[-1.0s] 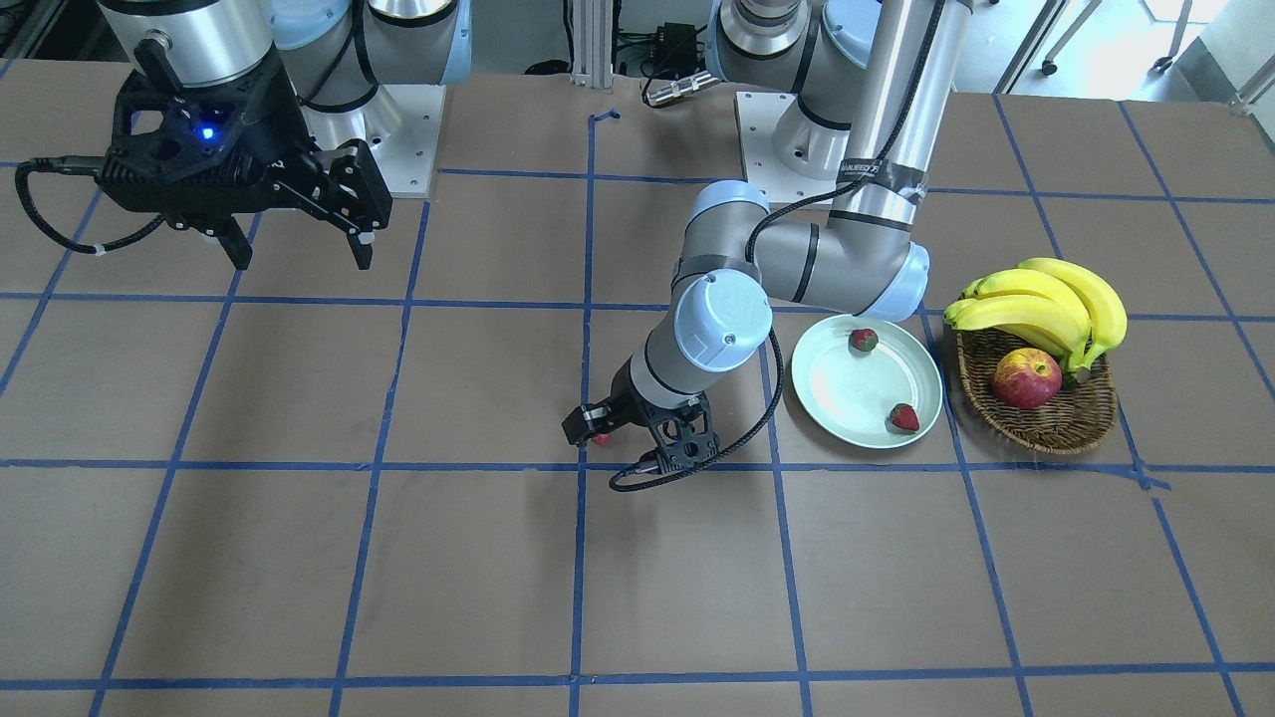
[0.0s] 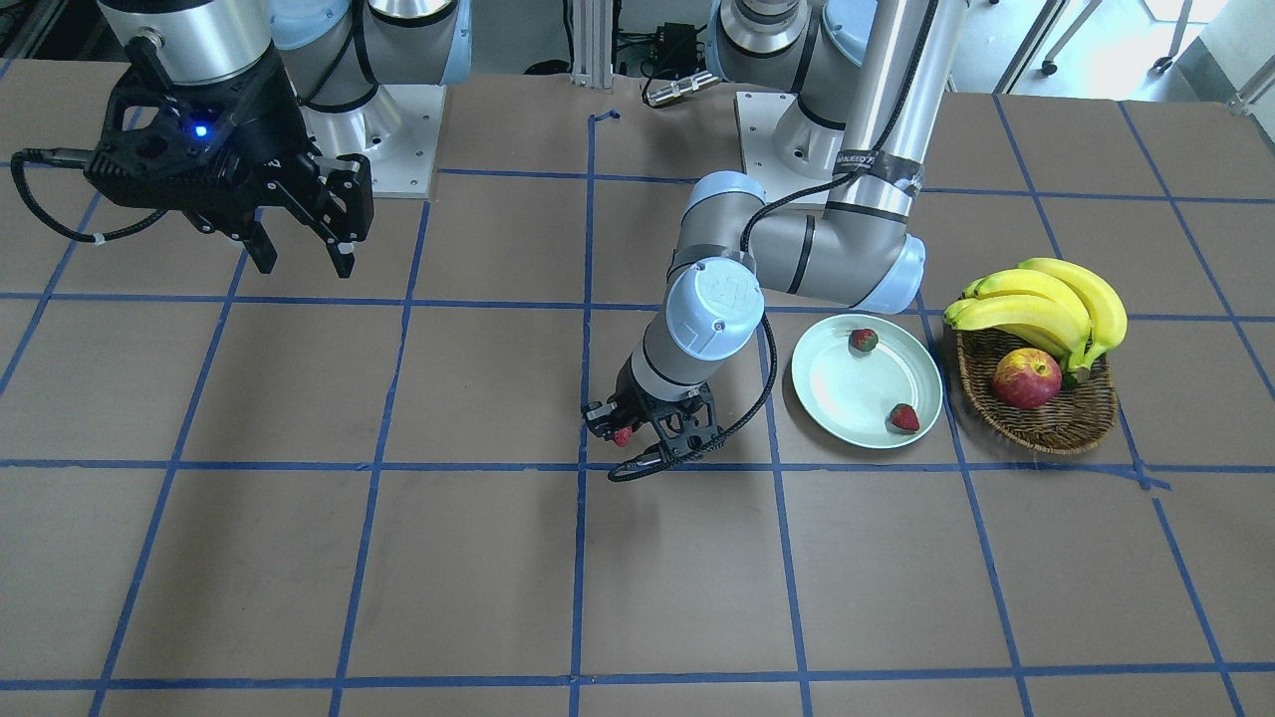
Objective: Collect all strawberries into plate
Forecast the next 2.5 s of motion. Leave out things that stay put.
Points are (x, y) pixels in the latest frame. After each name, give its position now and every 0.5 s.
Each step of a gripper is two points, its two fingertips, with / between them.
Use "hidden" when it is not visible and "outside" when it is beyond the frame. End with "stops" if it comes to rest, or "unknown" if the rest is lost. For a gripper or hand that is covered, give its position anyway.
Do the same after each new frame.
red strawberry: (622, 434) (697, 420) (773, 406) (849, 392) (858, 407) (867, 422)
robot's left gripper: (625, 425)/(603, 433) (746, 430)/(722, 437) (849, 392)/(825, 397) (856, 380)/(833, 386) (921, 374)/(851, 391) (958, 353)/(879, 369)
robot's right gripper: (347, 268)/(262, 263) (304, 269)/(304, 269) (289, 261)/(288, 261) (303, 261)/(277, 258) (347, 250)/(239, 249) (358, 233)/(241, 239)

